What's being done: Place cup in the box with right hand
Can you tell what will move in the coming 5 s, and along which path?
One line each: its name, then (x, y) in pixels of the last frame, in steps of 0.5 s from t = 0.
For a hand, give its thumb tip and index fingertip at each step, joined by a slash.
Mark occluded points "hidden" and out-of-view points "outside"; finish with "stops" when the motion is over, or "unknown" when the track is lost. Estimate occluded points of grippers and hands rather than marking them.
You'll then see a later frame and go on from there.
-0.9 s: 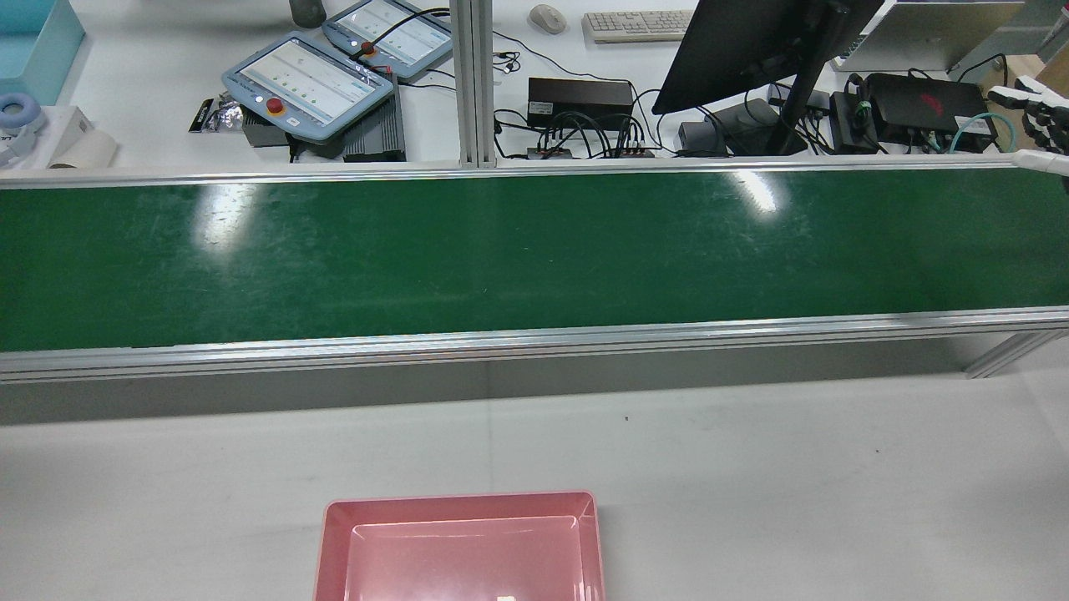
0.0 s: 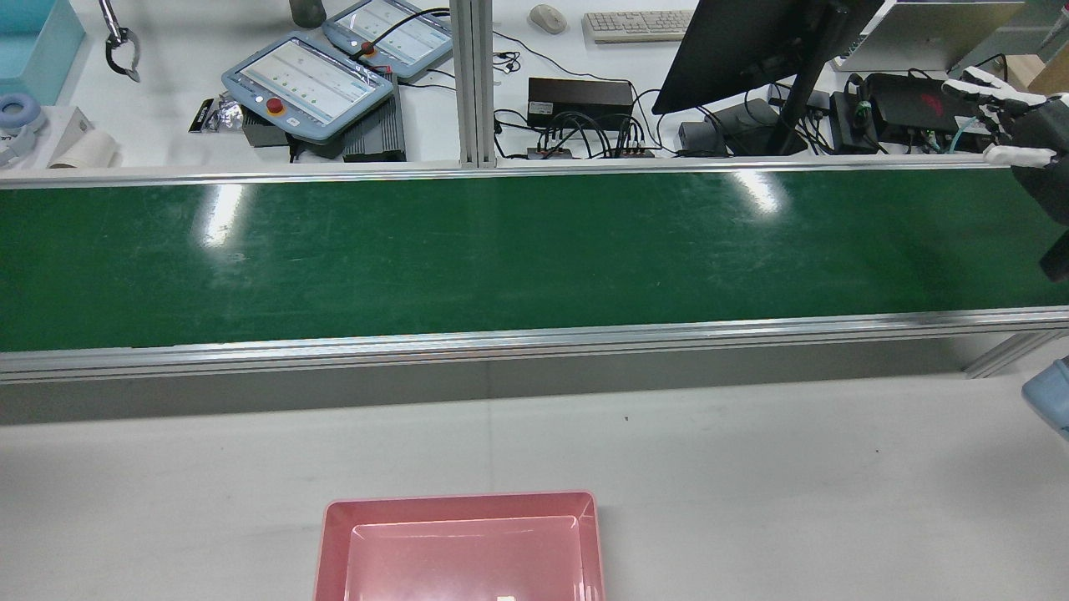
light blue plastic cup: hidden hidden (117, 222) (178, 220) (246, 218) (363, 214) (481, 212) (563, 210) (612, 209) (709, 207) (820, 204)
right five-fingered robot hand: (984, 154)/(944, 88) (964, 167)/(933, 97) (944, 181)/(923, 106) (942, 183)/(923, 113) (942, 183)/(923, 119) (953, 195)/(922, 127) (941, 202)/(910, 135) (929, 207)/(900, 140) (923, 210)/(894, 143) (916, 217)/(885, 150) (907, 223)/(875, 155)

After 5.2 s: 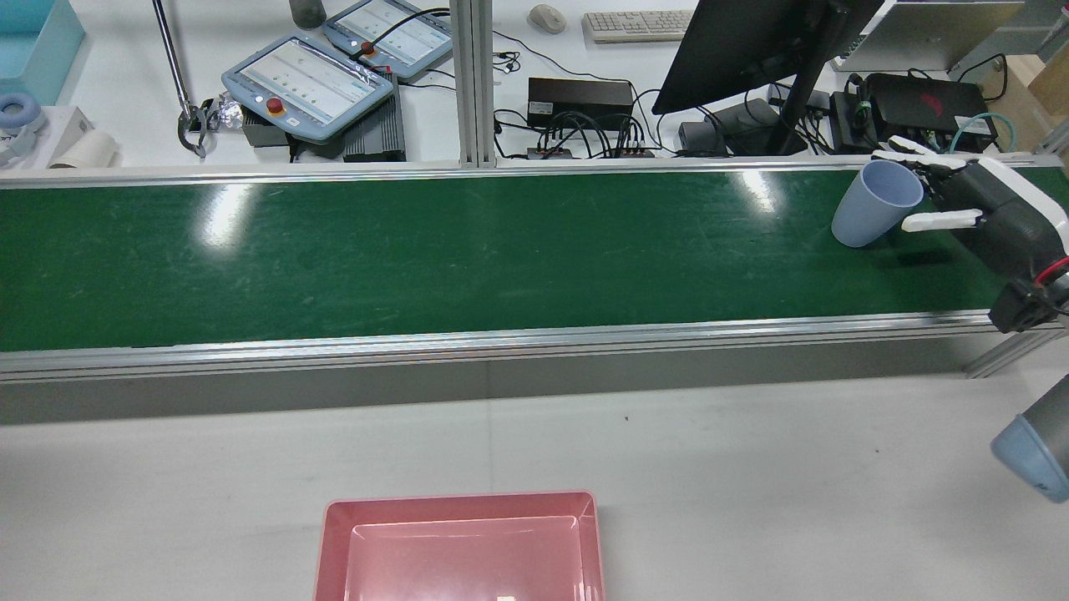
light blue plastic cup: (877, 202) (916, 198) (940, 179) (951, 130) (822, 165) (629, 330) (533, 454) (511, 519) (532, 569) (544, 561) (538, 535)
right five-fingered robot hand: (902, 224)/(872, 157) (889, 229)/(872, 171) (902, 208)/(891, 162) (905, 164)/(895, 115) (777, 210)/(761, 149) (592, 379)/(576, 304) (501, 505)/(471, 414) (482, 566)/(427, 459) (510, 599)/(425, 469) (506, 552)/(459, 438) (703, 262)/(673, 246)

